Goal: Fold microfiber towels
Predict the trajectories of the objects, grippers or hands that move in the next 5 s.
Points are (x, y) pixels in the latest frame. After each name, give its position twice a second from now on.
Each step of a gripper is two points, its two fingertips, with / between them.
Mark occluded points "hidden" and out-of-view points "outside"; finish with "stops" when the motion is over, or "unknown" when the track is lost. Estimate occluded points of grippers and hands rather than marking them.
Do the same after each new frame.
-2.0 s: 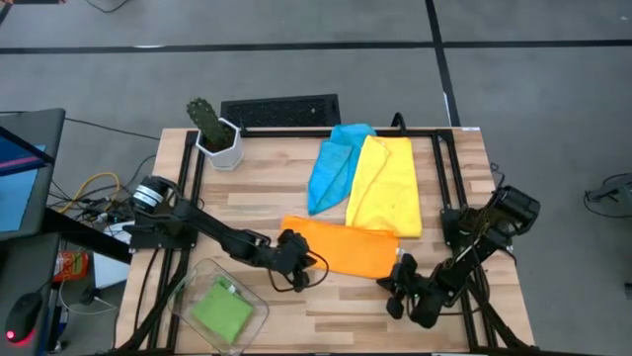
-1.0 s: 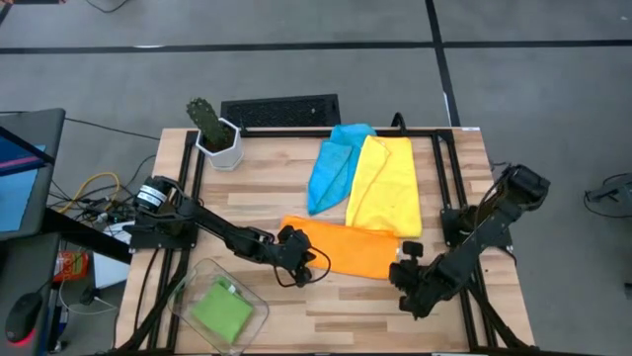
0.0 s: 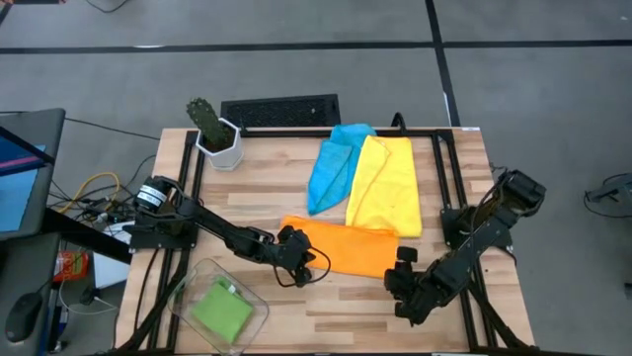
orange microfiber towel: (339, 247) (339, 248) (341, 249) (333, 247) (325, 245) stops
robot's left gripper: (315, 257)/(315, 257) (315, 257)/(315, 258) (314, 257)/(314, 257) (314, 257)/(314, 257) (314, 257)/(314, 258) (314, 257)/(314, 258) (317, 260)/(317, 261) (330, 266)/(330, 266) (330, 270)/(330, 270) (330, 268)/(330, 268) (325, 271)/(325, 271)
robot's right gripper: (388, 287)/(389, 274) (389, 284)/(390, 273) (391, 277)/(391, 275) (364, 270)/(364, 268) (336, 268)/(336, 267) (334, 268)/(333, 262) (340, 253)/(341, 239) (334, 270)/(334, 263) (328, 268)/(329, 264) (335, 247)/(336, 243) (334, 247)/(335, 244)

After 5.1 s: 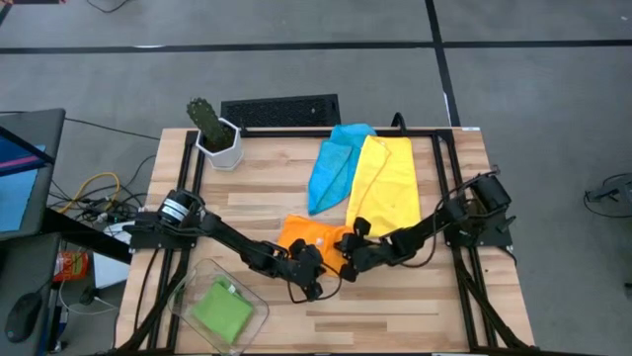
robot's left gripper: (324, 272)/(324, 272) (324, 271)/(324, 271) (325, 269)/(325, 269) (325, 268)/(325, 268) (320, 255)/(320, 255) (278, 249)/(280, 253) (275, 245)/(284, 253) (282, 251)/(282, 252) (288, 249)/(288, 249) (296, 246)/(296, 246) (294, 246)/(294, 246)
robot's right gripper: (333, 247)/(334, 244) (337, 237)/(337, 237) (341, 262)/(341, 262) (346, 277)/(346, 276) (348, 277)/(348, 276) (352, 273)/(353, 270) (352, 274)/(353, 270) (345, 264)/(347, 260) (341, 260)/(342, 256) (329, 263)/(330, 259) (318, 264)/(319, 260)

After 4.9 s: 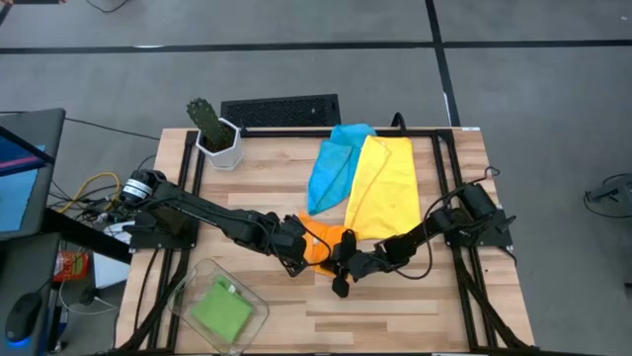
orange microfiber towel: (327, 246) (327, 246) (327, 246) (325, 246) (328, 248) (332, 249) (335, 250) (337, 251) stops
robot's left gripper: (296, 247)/(296, 247) (294, 246)/(294, 246) (295, 246)/(295, 246) (288, 244)/(288, 244) (296, 251)/(296, 251) (310, 254)/(310, 254) (320, 260)/(320, 260) (329, 263)/(329, 263) (334, 267)/(334, 267) (338, 269)/(338, 269) (343, 268)/(345, 273)
robot's right gripper: (320, 266)/(321, 262) (313, 256)/(314, 252) (306, 258)/(307, 254) (334, 255)/(334, 254) (341, 268)/(342, 267) (345, 266)/(345, 265) (354, 266)/(354, 265) stops

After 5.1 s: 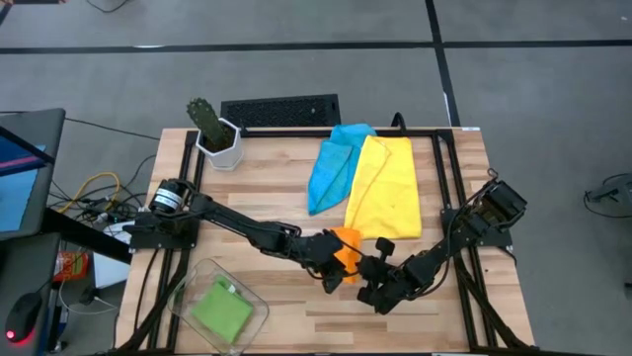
robot's left gripper: (346, 268)/(349, 274) (338, 258)/(341, 263) (328, 265)/(328, 266) (331, 260)/(331, 260) (343, 262)/(343, 262) (345, 263)/(345, 263) (341, 267)/(341, 267) (342, 270)/(342, 270) (331, 274)/(331, 274) (323, 270)/(323, 270) (330, 274)/(330, 274)
robot's right gripper: (356, 265)/(357, 264) (366, 267)/(367, 267) (342, 276)/(342, 276) (366, 262)/(366, 262) (351, 245)/(351, 245) (361, 237)/(361, 236) (358, 241)/(358, 241) (357, 238)/(357, 238) (348, 265)/(348, 264) (348, 271)/(348, 270) (343, 274)/(343, 273)

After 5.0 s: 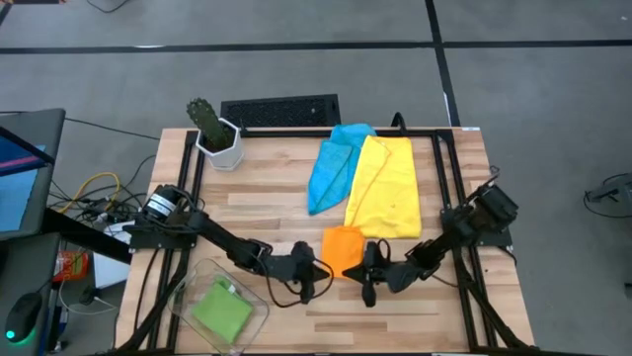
orange microfiber towel: (343, 252) (343, 252) (345, 253) (352, 255) (352, 255) (352, 255) (352, 255) (352, 255) (351, 256) (344, 256) (320, 250)
robot's left gripper: (330, 274)/(330, 274) (333, 270)/(333, 270) (330, 273)/(330, 273) (334, 262)/(334, 262) (343, 242)/(343, 243) (333, 220)/(335, 227) (322, 232)/(322, 238) (302, 250)/(300, 256) (276, 240)/(273, 249) (270, 240)/(269, 249) (270, 241)/(269, 249)
robot's right gripper: (343, 274)/(343, 273) (346, 274)/(346, 273) (351, 276)/(351, 276) (369, 266)/(369, 264) (383, 274)/(390, 268) (371, 282)/(380, 280) (348, 259)/(354, 253) (348, 232)/(351, 216) (347, 242)/(344, 224) (345, 248)/(342, 234) (330, 243)/(330, 242)

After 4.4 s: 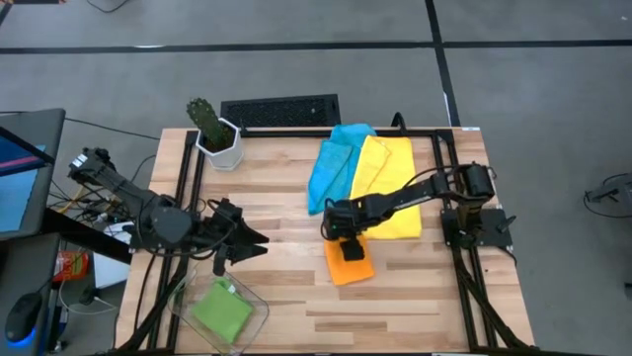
orange microfiber towel: (349, 257) (325, 251) (301, 245) (273, 264) (244, 290) (249, 277) (262, 254) (271, 241) (273, 242) (275, 249) (278, 256)
robot's left gripper: (270, 240)/(269, 249) (270, 240)/(269, 249) (260, 239)/(257, 246) (209, 163)/(204, 171) (198, 145)/(196, 151) (221, 172)/(222, 180) (251, 206)/(256, 218) (266, 222)/(271, 241) (270, 220)/(275, 241) (271, 223)/(271, 244) (268, 225)/(267, 246)
robot's right gripper: (345, 247)/(342, 230) (338, 245)/(338, 244) (300, 235)/(300, 234) (268, 241)/(268, 240) (238, 272)/(237, 271) (245, 245)/(245, 244) (267, 234)/(266, 232) (271, 232)/(270, 231) (273, 234)/(273, 232) (272, 239)/(272, 238) (278, 240)/(277, 239)

